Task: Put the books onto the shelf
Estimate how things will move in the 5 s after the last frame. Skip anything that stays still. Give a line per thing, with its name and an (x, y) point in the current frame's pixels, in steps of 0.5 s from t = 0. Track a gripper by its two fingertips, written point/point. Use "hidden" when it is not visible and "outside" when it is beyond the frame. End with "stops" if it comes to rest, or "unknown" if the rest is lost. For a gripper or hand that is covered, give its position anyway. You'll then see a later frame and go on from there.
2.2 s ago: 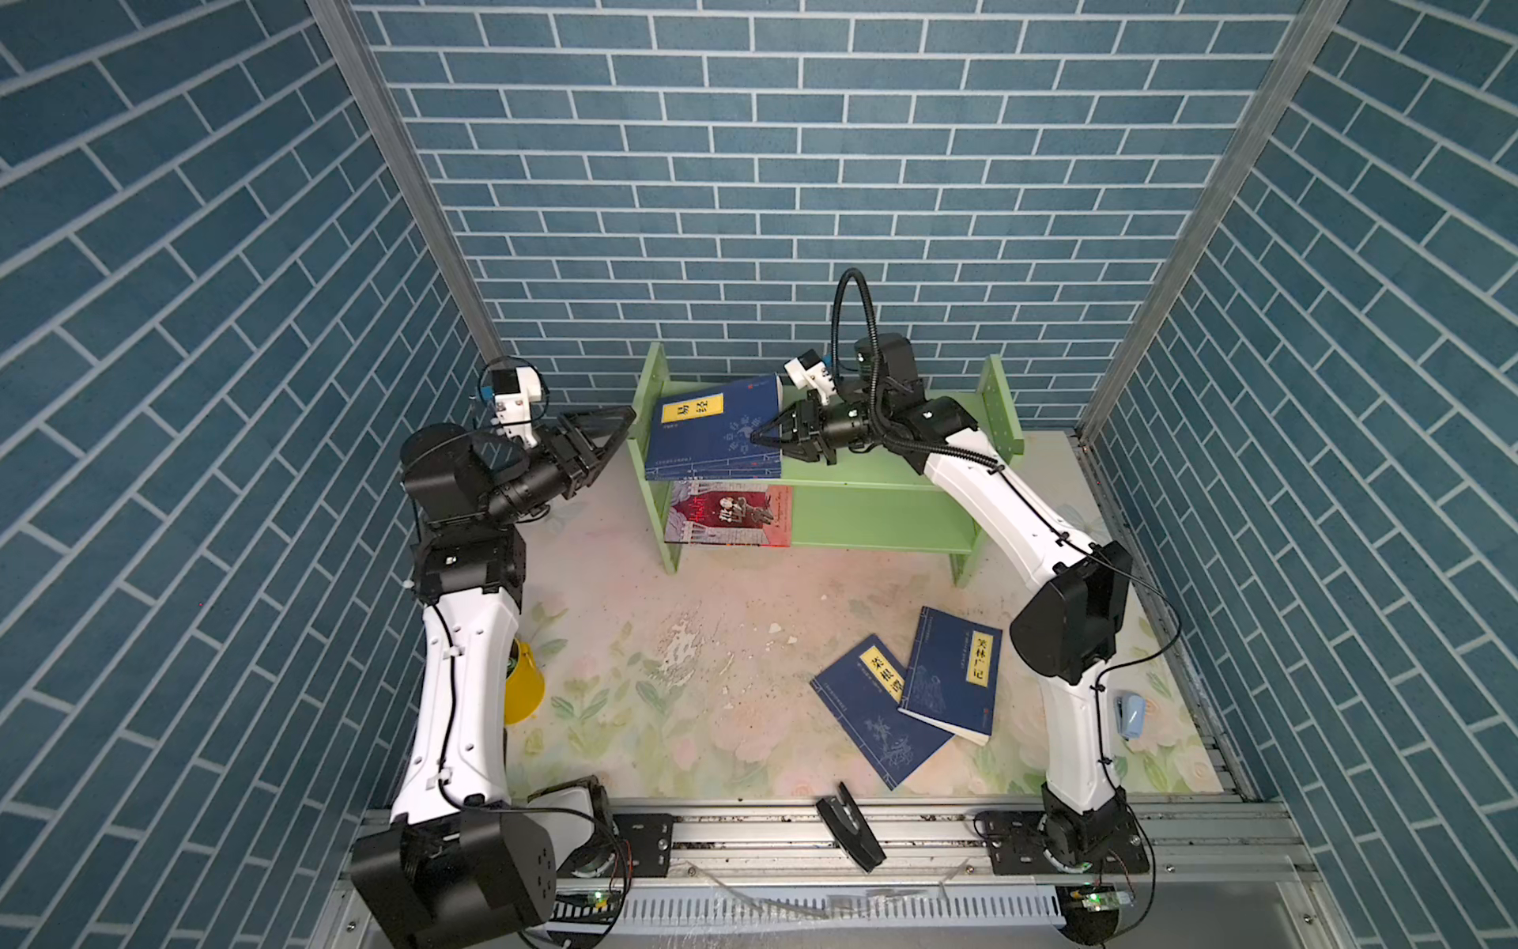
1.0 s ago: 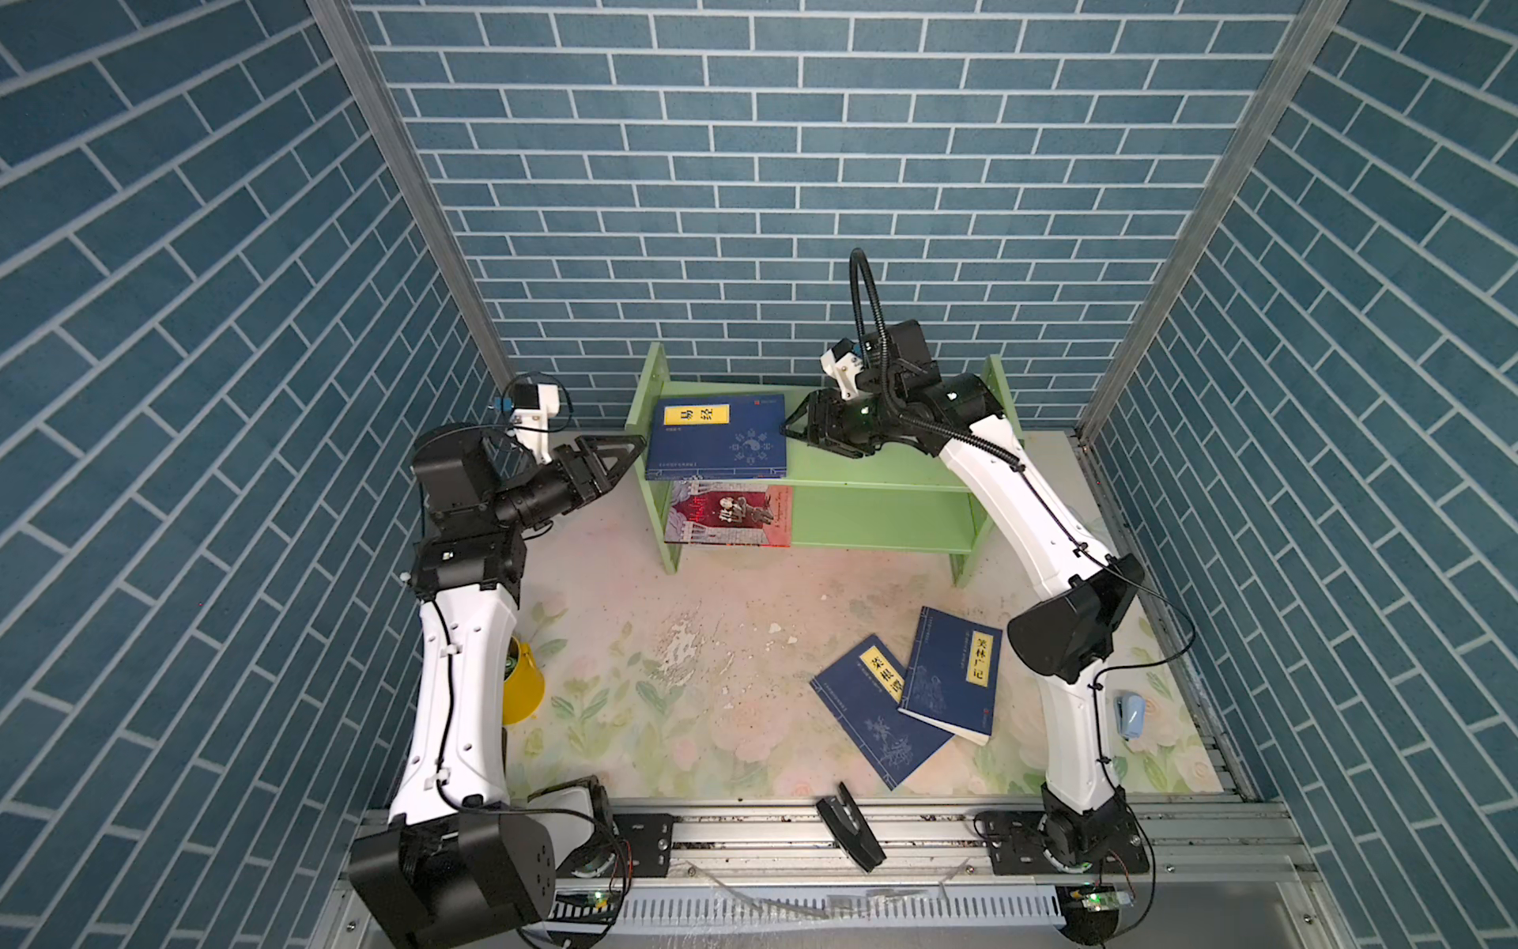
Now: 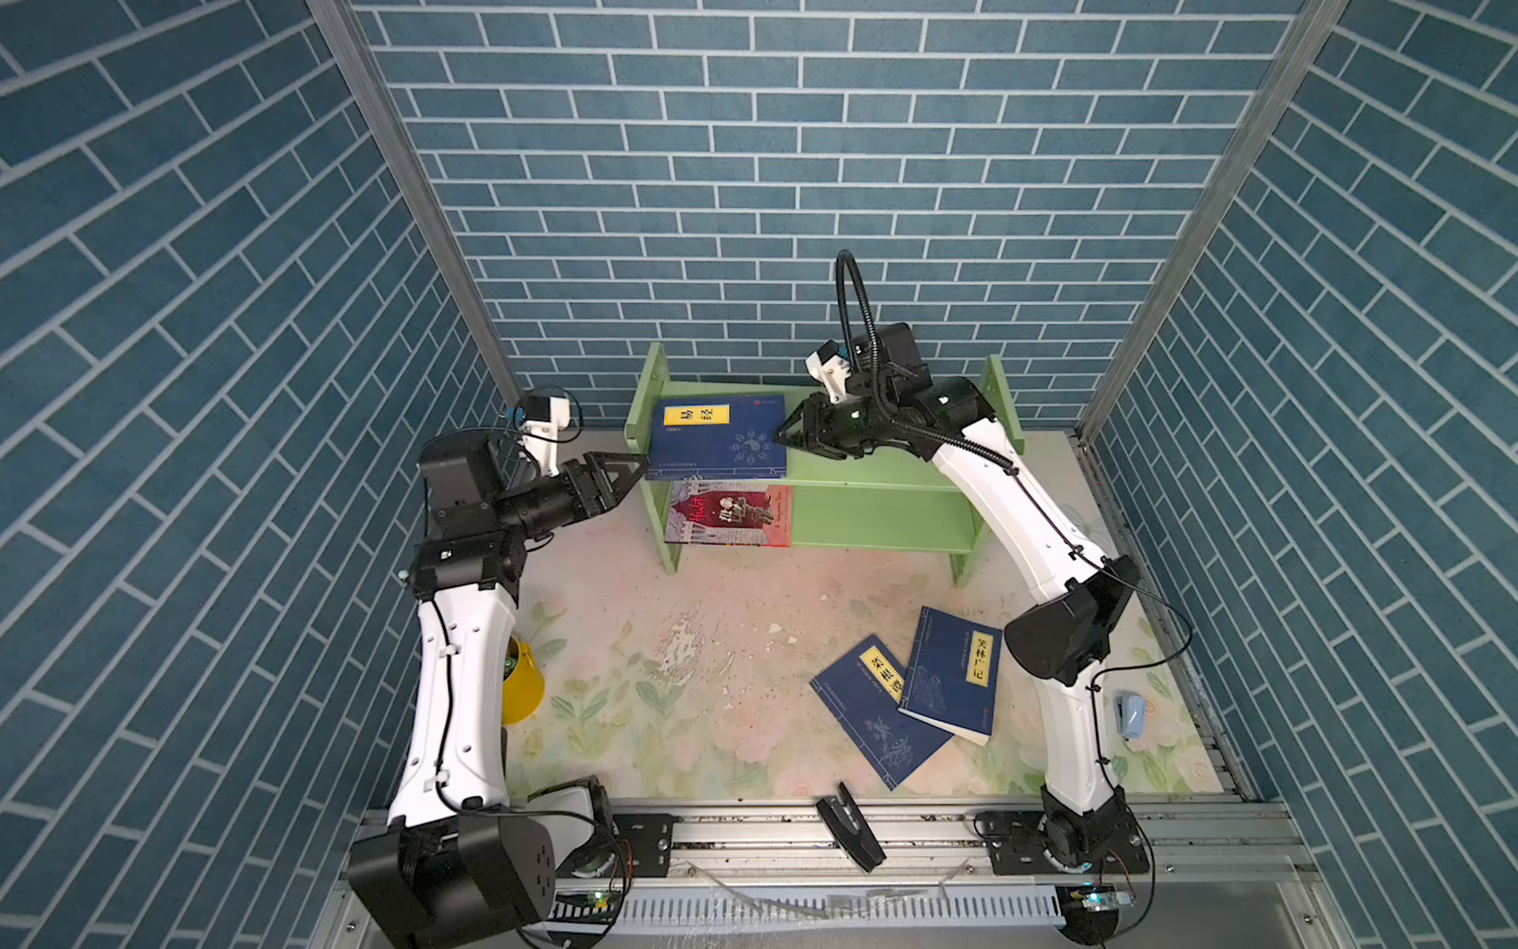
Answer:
blue book with yellow label: (951, 674) (951, 674) (951, 674) (951, 674) (951, 674) (951, 674) (949, 671) (942, 665) (925, 661) (906, 658) (896, 656)
robot's left gripper: (629, 468)/(648, 460) (628, 467)/(647, 460) (627, 470)/(647, 463) (662, 529)/(676, 538) (722, 608)/(734, 626) (742, 607)/(757, 621) (758, 606)/(774, 618) (771, 615)/(788, 627) (782, 625)/(800, 636) (804, 652)/(822, 667) (818, 660)/(835, 669)
robot's right gripper: (772, 438)/(786, 442) (767, 438)/(780, 443) (767, 434)/(789, 441) (885, 511)/(915, 507) (952, 644)/(993, 659) (982, 655)/(1017, 686) (970, 662)/(1003, 688) (954, 655)/(981, 669) (935, 663)/(962, 672) (929, 668)/(953, 671) (918, 674)/(942, 674)

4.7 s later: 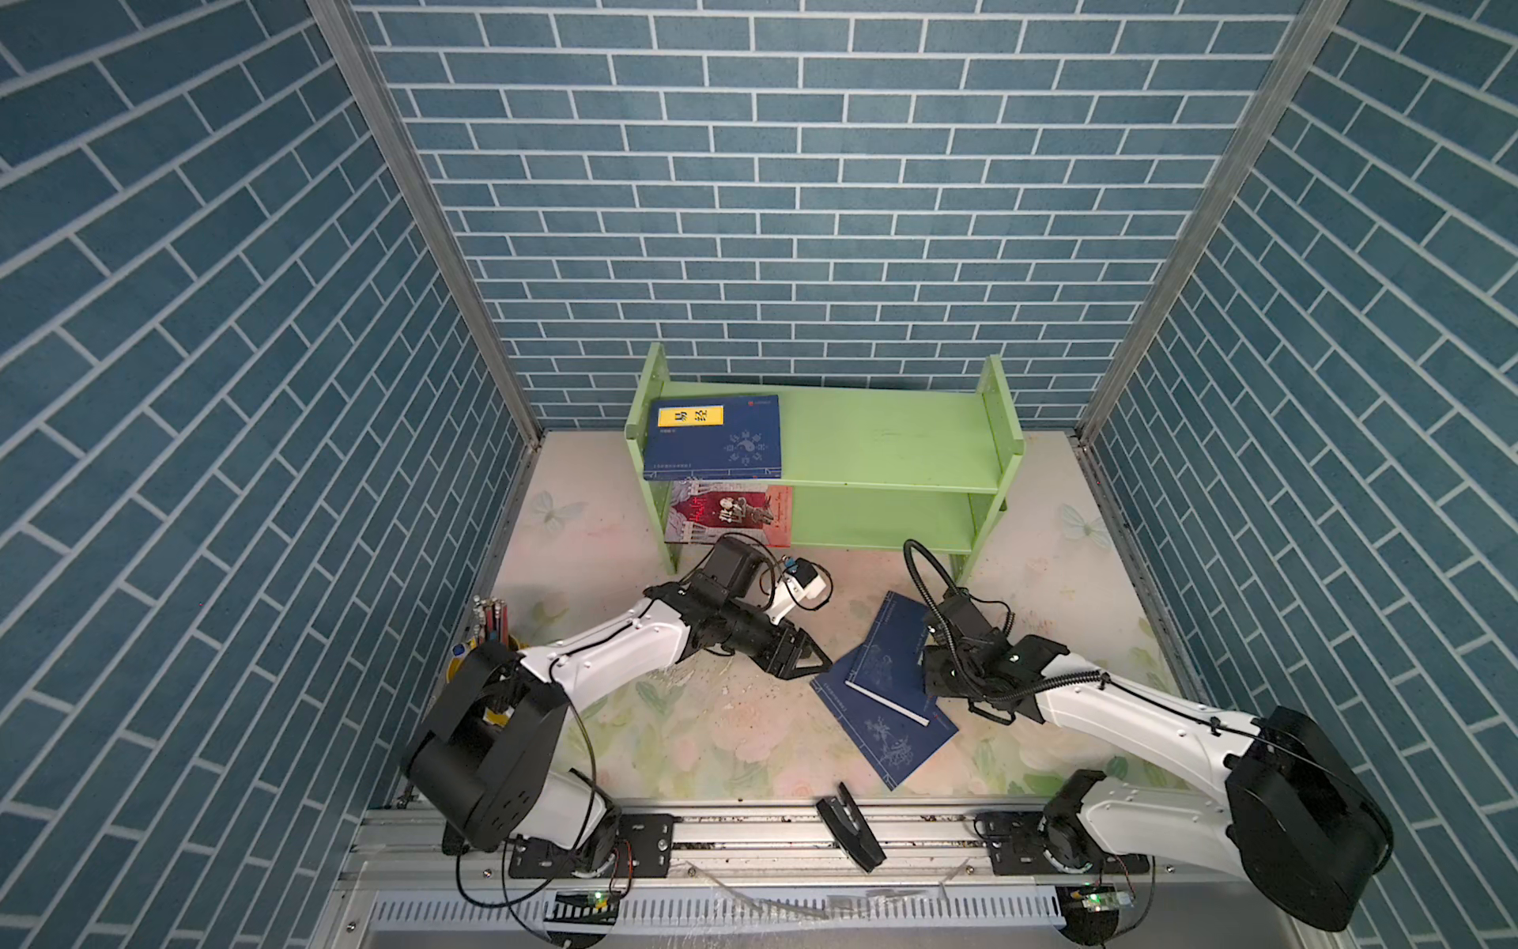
blue book with yellow label: (899, 657) (894, 655) (892, 655) (887, 653) (877, 654) (865, 665) stops
robot's left gripper: (812, 653)/(829, 667) (826, 649)/(843, 659) (831, 661)/(849, 668) (838, 662)/(855, 668) (833, 665)/(850, 671) (816, 701)/(832, 705) (820, 685)/(839, 689) (817, 653)/(836, 657) (822, 655)/(841, 657) (829, 659)/(839, 658) (835, 655)/(838, 655)
robot's right gripper: (923, 670)/(947, 671) (913, 672)/(937, 672) (911, 675)/(936, 676) (902, 672)/(926, 673) (892, 672)/(916, 671) (876, 674)/(901, 672) (889, 685)/(920, 687) (888, 677)/(918, 680) (876, 684)/(904, 686) (866, 679)/(894, 680) (900, 654)/(935, 659)

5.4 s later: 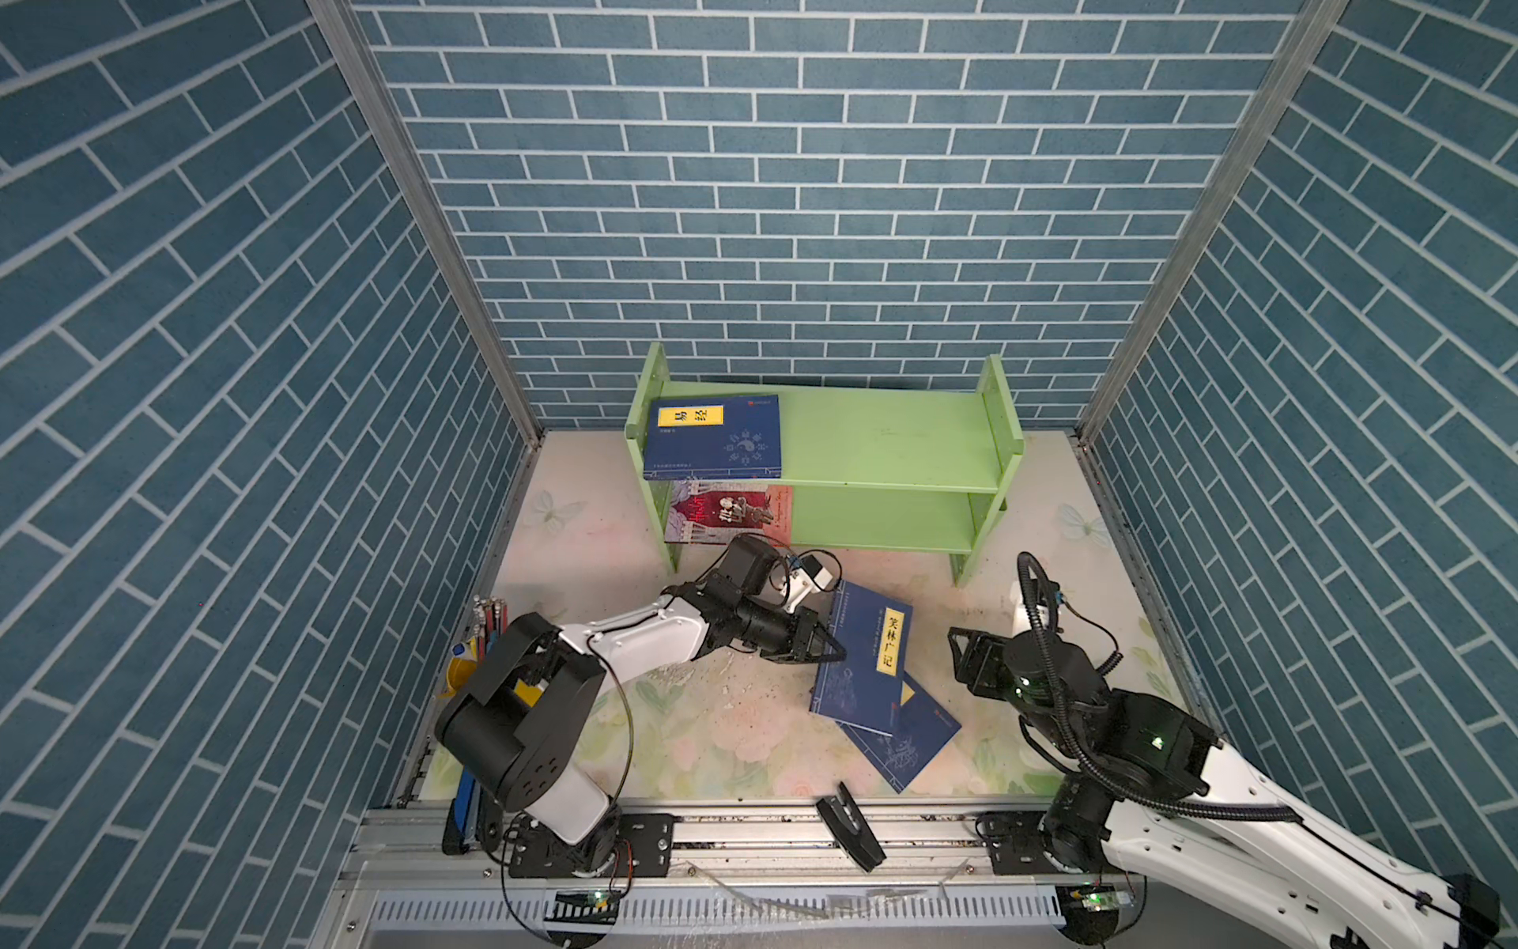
blue book with yellow label: (861, 657) (883, 610) (870, 472) (802, 408) (748, 358) (756, 372) (776, 381) (820, 419) (841, 469) (830, 493) (811, 479)
robot's left gripper: (842, 657)/(844, 656) (874, 658)/(875, 660) (836, 482)/(839, 483) (721, 365)/(721, 363) (725, 378)/(725, 375) (734, 394)/(733, 391) (737, 418)/(738, 410) (716, 463)/(718, 463) (734, 488)/(732, 494) (762, 490)/(760, 490) (756, 474)/(756, 474)
robot's right gripper: (951, 632)/(989, 641) (998, 589)/(1036, 599) (1010, 505)/(1046, 507) (850, 478)/(883, 471) (782, 438)/(797, 441) (788, 412)/(791, 417) (789, 414)/(789, 415) (880, 439)/(881, 440) (885, 496)/(885, 496) (882, 514)/(881, 514) (874, 505)/(870, 505)

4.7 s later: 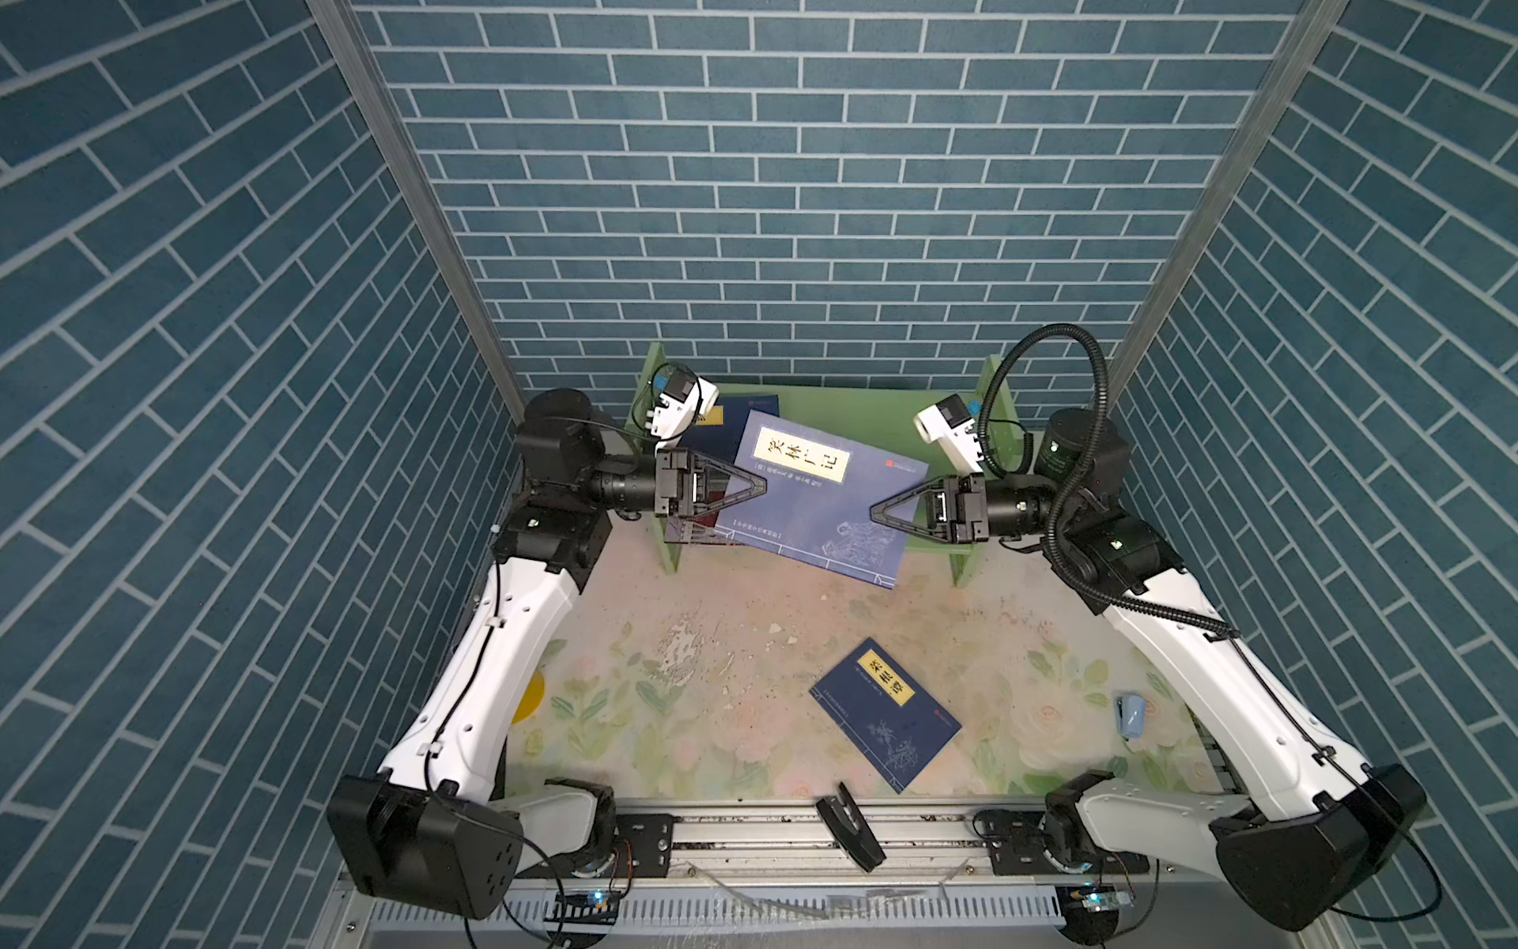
blue book with yellow label: (823, 498) (800, 463) (794, 453) (784, 441) (774, 423) (765, 404) (741, 407) (725, 416) stops
robot's left gripper: (765, 485)/(765, 485) (741, 455)/(741, 455) (738, 458)/(738, 457) (729, 444)/(730, 443) (700, 448)/(707, 442) (611, 417)/(622, 401) (615, 413)/(622, 396) (626, 421)/(631, 402) stops
robot's right gripper: (873, 513)/(872, 513) (870, 504)/(866, 506) (862, 479)/(858, 481) (846, 479)/(843, 481) (831, 463)/(830, 464) (819, 435)/(819, 437) (787, 430)/(787, 433) (768, 438)/(769, 440) (766, 437)/(770, 446) (777, 446)/(780, 451) (778, 445)/(780, 447)

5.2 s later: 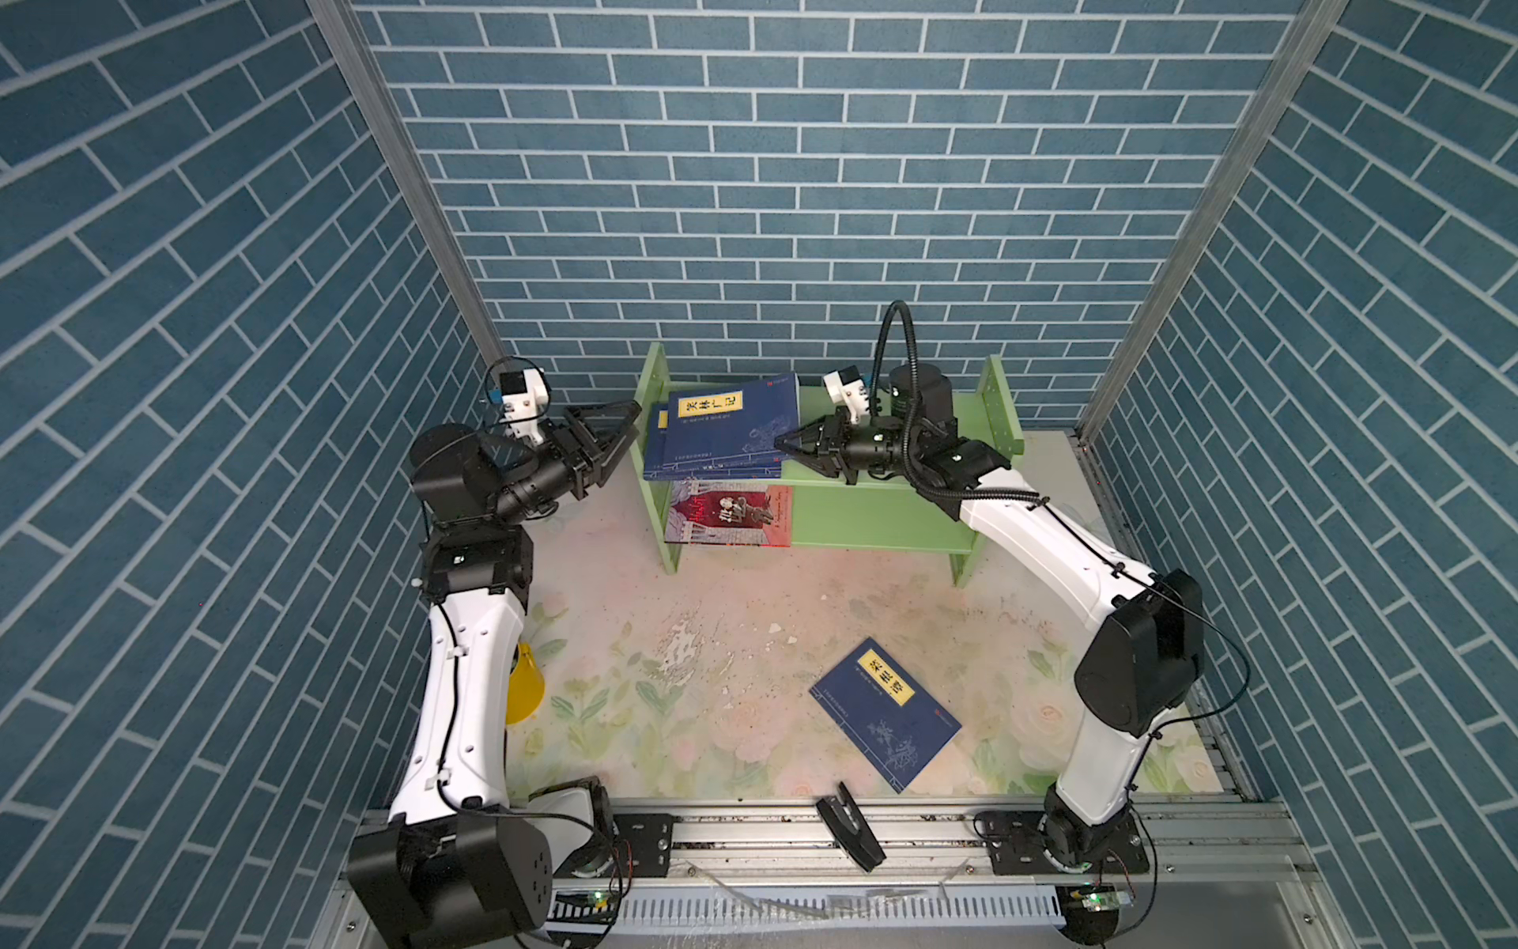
robot's left gripper: (634, 426)/(637, 406) (633, 426)/(636, 405) (634, 435)/(641, 415) (634, 441)/(645, 425) (635, 449)/(648, 435) (633, 458)/(651, 447) (622, 473)/(650, 475) stops
robot's right gripper: (777, 443)/(779, 446) (775, 435)/(787, 452) (787, 433)/(809, 450) (788, 419)/(811, 432) (776, 421)/(798, 433) (769, 420)/(790, 432) (779, 428)/(802, 438) (777, 434)/(791, 440) stops

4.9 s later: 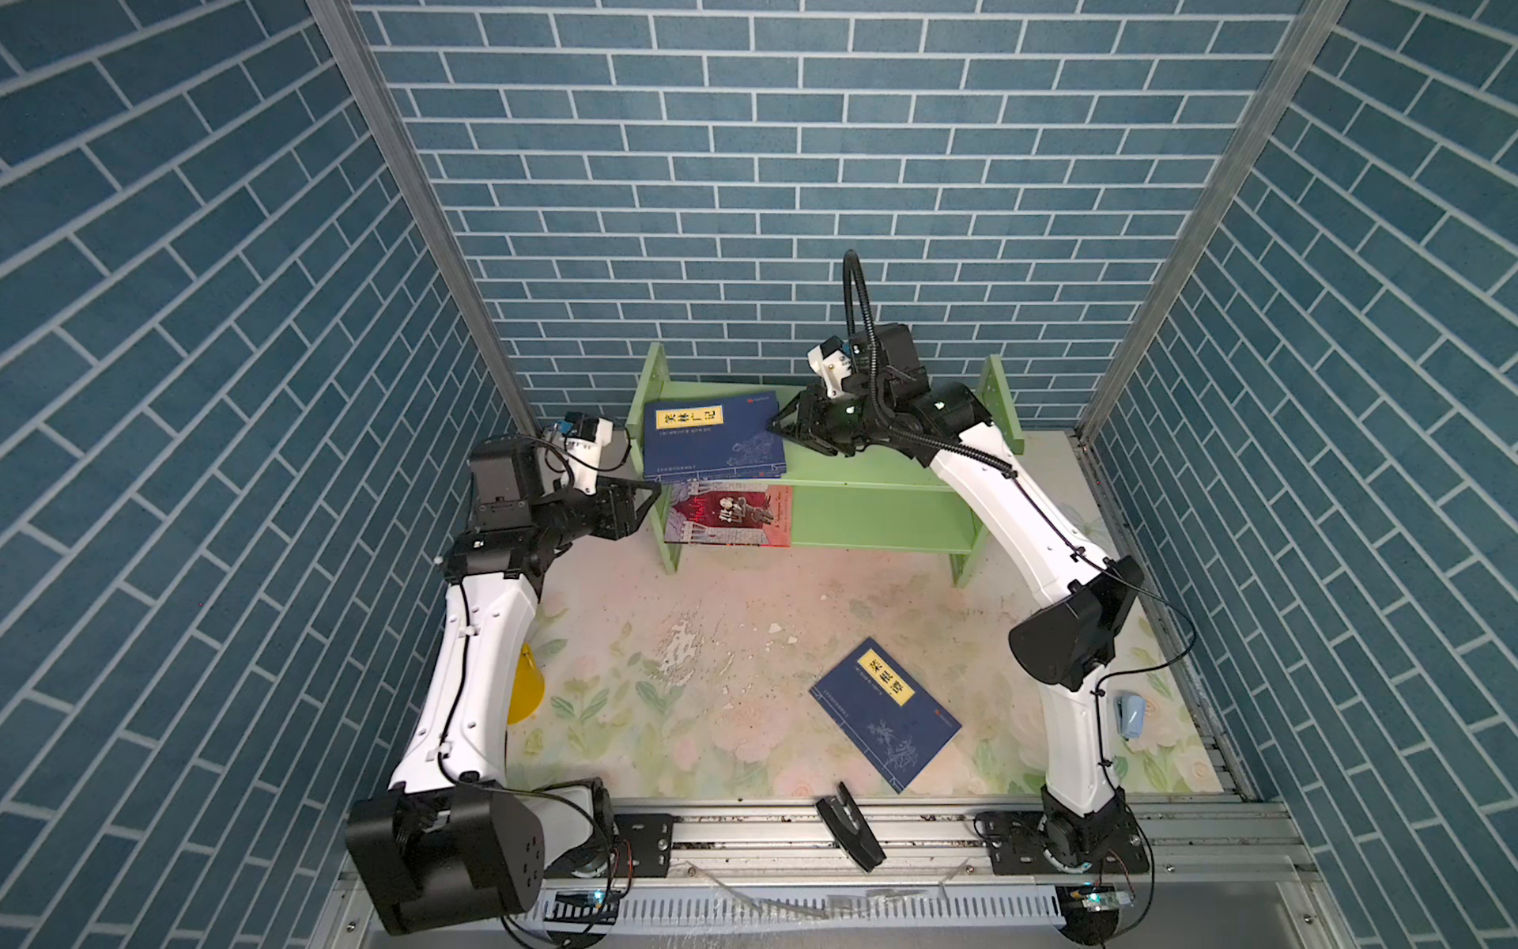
blue book with yellow label: (885, 714) (885, 714) (885, 714) (885, 714) (885, 714) (885, 714) (885, 714) (885, 714) (858, 707) (821, 699) (803, 698)
robot's left gripper: (630, 483)/(658, 488) (622, 476)/(651, 480) (623, 486)/(652, 491) (624, 486)/(653, 489) (625, 489)/(654, 491) (650, 535)/(674, 536) (711, 607)/(730, 600) (728, 665)/(748, 649) (732, 670)/(754, 654) (717, 680)/(742, 663) (712, 695)/(739, 675)
robot's right gripper: (766, 427)/(779, 434) (774, 427)/(789, 434) (771, 429)/(785, 436) (765, 431)/(778, 436) (767, 428)/(788, 437) (890, 486)/(920, 492) (928, 645)/(962, 659) (938, 696)/(982, 724) (907, 692)/(946, 719) (841, 676)/(876, 697) (854, 678)/(890, 696)

